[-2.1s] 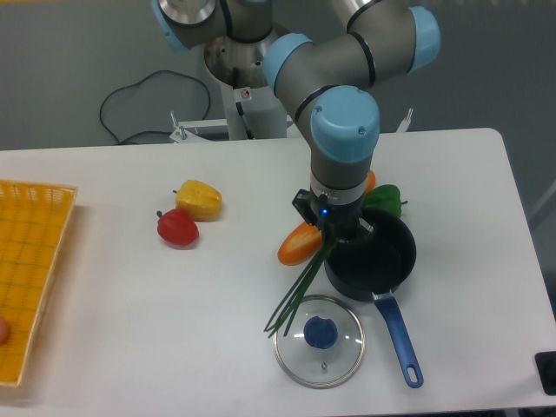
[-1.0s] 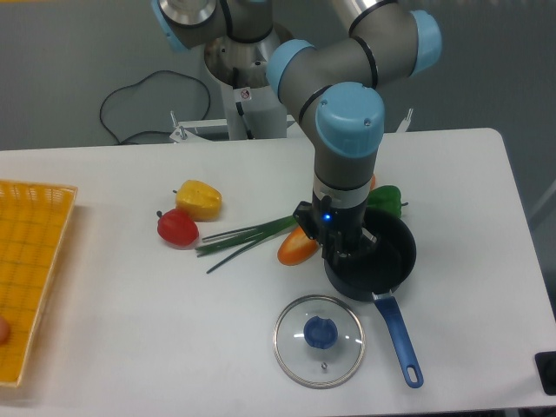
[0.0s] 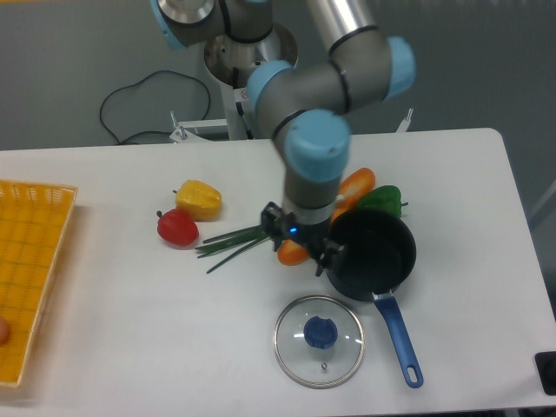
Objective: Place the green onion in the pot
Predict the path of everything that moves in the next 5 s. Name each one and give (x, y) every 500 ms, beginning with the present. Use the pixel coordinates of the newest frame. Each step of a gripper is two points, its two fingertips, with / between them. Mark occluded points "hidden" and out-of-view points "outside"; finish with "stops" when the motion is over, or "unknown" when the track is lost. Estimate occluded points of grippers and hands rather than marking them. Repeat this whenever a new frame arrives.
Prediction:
green onion: (264, 230) (264, 230) (264, 230) (264, 230) (264, 230) (265, 230) (266, 231) (263, 227) (260, 220) (261, 217) (268, 208)
gripper: (320, 273)/(277, 247) (266, 270)/(233, 241) (254, 259)/(226, 228) (249, 260)/(223, 229) (245, 260)/(220, 229) (244, 261)/(217, 232) (242, 264)/(218, 239) (234, 258)/(228, 252) (232, 257)/(232, 257) (232, 250)/(231, 250) (239, 243)/(239, 242)

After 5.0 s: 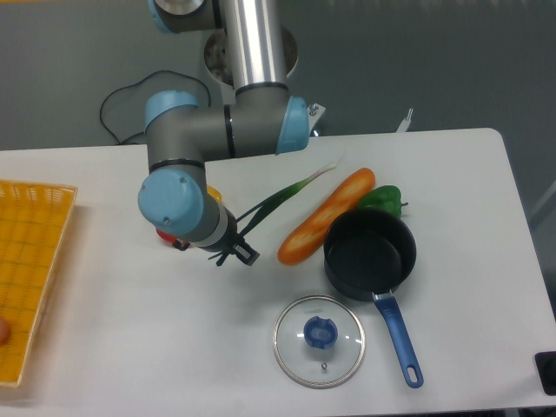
green onion: (268, 208) (273, 220) (288, 243) (303, 241) (296, 227) (285, 206) (303, 221) (325, 242) (339, 257) stops
gripper: (239, 243)/(239, 242) (243, 258)/(242, 257) (256, 276)/(255, 275) (280, 279)/(280, 279) (269, 259)/(269, 259) (260, 229)/(260, 229) (274, 240)/(274, 240) (305, 273)/(305, 273) (317, 280)/(317, 280) stops

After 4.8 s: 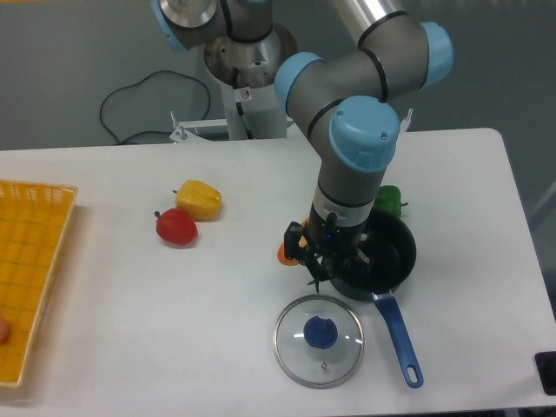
green onion: (339, 259) (341, 260) (347, 262) (352, 263) (356, 262) (340, 291) stops
gripper: (318, 281)/(318, 281) (319, 283)/(319, 283) (329, 285)/(329, 285) (335, 285)/(333, 283) (345, 279)/(341, 276) (359, 284)/(331, 269) (372, 283)/(324, 258) (367, 274)/(319, 250) (370, 266)/(323, 242) (385, 257)/(341, 231) (401, 254)/(358, 227)

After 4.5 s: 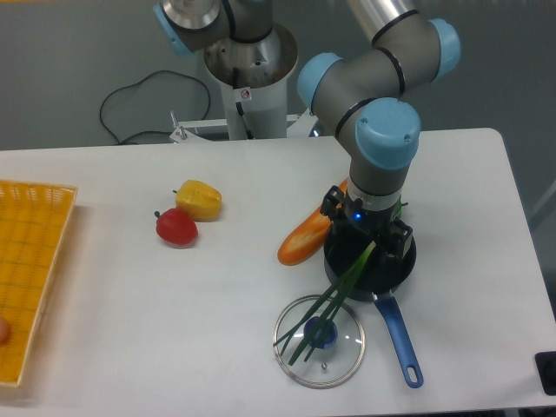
gripper: (385, 257)/(341, 231) (401, 254)/(358, 227) (399, 250)/(358, 224) (389, 241)/(376, 233) (383, 238)/(383, 238) (385, 239)/(385, 239) (384, 239)/(384, 239) (381, 241)/(381, 241) (381, 244)/(381, 244) (386, 248)/(386, 248) (389, 245)/(387, 244)

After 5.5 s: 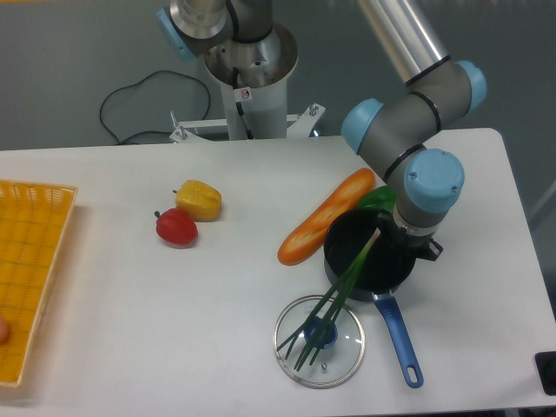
gripper: (408, 252)/(406, 251) (416, 257)/(414, 256) (427, 267)/(396, 246) (414, 264)/(372, 238) (401, 262)/(365, 239) (380, 245)/(380, 244) (376, 244)/(375, 243) (369, 243)/(367, 241) (366, 239)/(363, 237) (366, 247)/(362, 244) (371, 247)/(367, 243)

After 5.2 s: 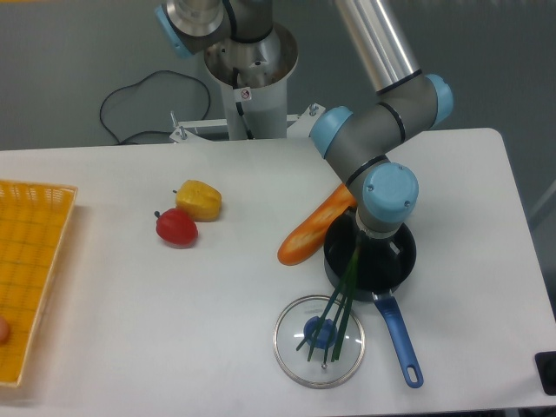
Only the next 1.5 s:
gripper: (373, 246)/(369, 243) (380, 248)/(375, 244) (393, 247)/(387, 242) (410, 251)/(377, 226)

